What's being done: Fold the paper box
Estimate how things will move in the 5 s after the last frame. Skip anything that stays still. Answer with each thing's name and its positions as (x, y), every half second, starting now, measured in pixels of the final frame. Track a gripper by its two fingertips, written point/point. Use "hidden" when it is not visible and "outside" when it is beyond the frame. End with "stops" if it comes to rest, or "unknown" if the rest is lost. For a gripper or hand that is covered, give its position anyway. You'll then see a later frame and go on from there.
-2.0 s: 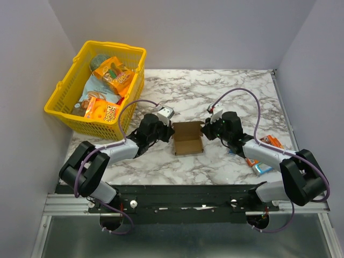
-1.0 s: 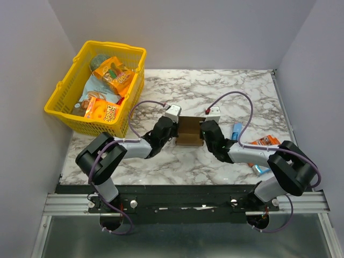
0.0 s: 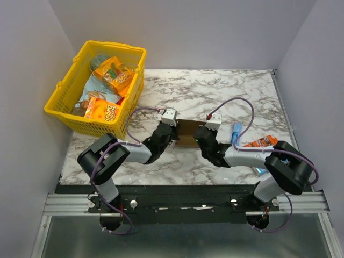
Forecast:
robot's right gripper: (203, 129)/(203, 129) (204, 129)/(204, 129) (205, 129)/(205, 129) (207, 131)/(207, 131) (207, 132)/(207, 132) (207, 133)/(207, 133) (201, 128)/(201, 128) (198, 127)/(198, 127) (198, 129)/(198, 129) (193, 132)/(200, 132) (197, 138)/(207, 138)

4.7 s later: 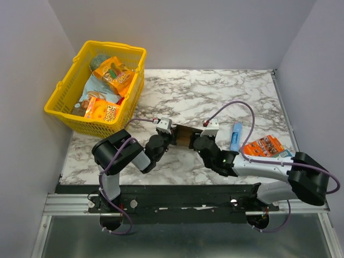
brown cardboard box: (188, 136) (191, 140) (193, 145) stops
robot's left gripper: (178, 127)/(178, 127) (180, 131)/(180, 131) (183, 136)/(183, 136) (176, 141)/(186, 147) (168, 143)/(181, 151) (171, 132)/(183, 138) (180, 143)/(183, 144) (181, 144)/(183, 145) (175, 141)/(181, 143) (180, 139)/(182, 139) (176, 137)/(183, 139)
robot's right gripper: (191, 135)/(202, 135) (197, 131)/(205, 131) (191, 133)/(199, 133) (192, 139)/(199, 140) (192, 141)/(198, 141) (192, 142)/(199, 143) (193, 142)/(199, 142) (193, 142)/(200, 143) (193, 142)/(200, 143) (194, 143)/(201, 143) (187, 147)/(200, 143)

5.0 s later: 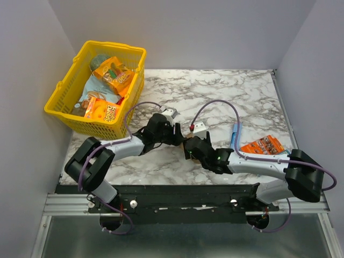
brown cardboard box: (195, 147) (193, 146) (193, 145) (196, 146) (197, 153) (195, 151) (196, 150) (193, 152) (188, 156) stops
robot's left gripper: (175, 136)/(184, 138) (162, 136)/(173, 138) (158, 138)/(170, 140) (158, 137)/(169, 139) (160, 130)/(171, 134) (160, 136)/(170, 139) (158, 137)/(168, 139) (159, 136)/(169, 139) (163, 140)/(172, 144) (168, 148)/(174, 152) (174, 149)/(177, 152)
robot's right gripper: (186, 147)/(200, 143) (182, 153)/(194, 145) (185, 149)/(194, 143) (190, 147)/(195, 144) (188, 142)/(190, 141) (183, 158)/(194, 150) (191, 152)/(194, 150) (194, 150)/(194, 150) (187, 149)/(187, 149) (186, 148)/(186, 148) (183, 151)/(183, 151)

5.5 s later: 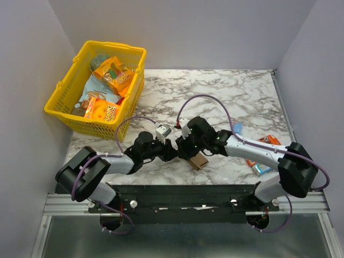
brown cardboard box: (194, 157) (197, 160) (199, 159) (202, 160) (205, 160) (207, 159) (201, 161) (196, 163) (195, 161) (194, 157) (190, 156)
robot's left gripper: (178, 151)/(180, 153) (177, 149)/(180, 151) (164, 145)/(174, 150) (161, 142)/(172, 147) (162, 142)/(173, 148) (163, 141)/(173, 147) (163, 139)/(173, 145) (164, 140)/(175, 146) (152, 139)/(164, 140) (149, 138)/(161, 137) (148, 137)/(160, 137)
robot's right gripper: (178, 157)/(184, 151) (179, 160)/(188, 150) (183, 159)/(197, 148) (189, 158)/(204, 150) (193, 157)/(208, 150) (198, 159)/(212, 154) (193, 159)/(202, 155) (182, 160)/(194, 153) (185, 166)/(195, 160) (189, 161)/(192, 158) (191, 156)/(191, 156)

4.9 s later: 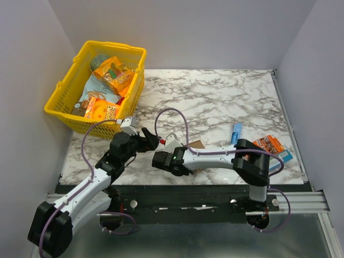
brown cardboard box: (193, 156) (188, 158) (187, 160) (187, 163) (186, 163) (183, 159) (181, 157) stops
robot's left gripper: (148, 137)/(160, 137) (151, 137)/(163, 140) (165, 141)/(171, 152) (175, 150)/(178, 163) (180, 159)/(180, 163) (175, 152)/(176, 156) stops
robot's right gripper: (192, 157)/(192, 157) (189, 152)/(189, 152) (189, 154)/(189, 154) (189, 160)/(189, 160) (190, 158)/(190, 158) (197, 144)/(205, 138) (197, 150)/(202, 146) (196, 150)/(198, 149) stops

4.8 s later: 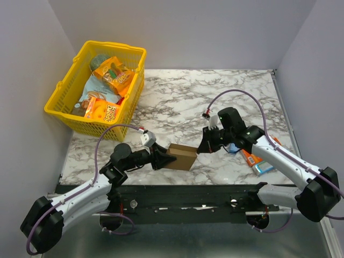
brown cardboard box: (181, 157) (179, 157) (177, 157) (174, 156) (172, 156) (170, 155) (171, 156) (173, 158) (175, 160) stops
robot's left gripper: (175, 153)/(177, 157) (174, 153)/(176, 157) (171, 152)/(174, 156) (169, 149)/(172, 152) (167, 147)/(170, 150) (164, 145)/(167, 148) (163, 146)/(166, 149) (168, 151)/(170, 154) stops
robot's right gripper: (197, 151)/(197, 151) (194, 151)/(194, 151) (190, 150)/(190, 150) (187, 154)/(187, 154) (185, 154)/(185, 154) (183, 153)/(183, 153) (179, 151)/(185, 150) (192, 150)/(200, 147) (194, 162)/(198, 159) (191, 161)/(194, 158) (191, 161)/(192, 159)

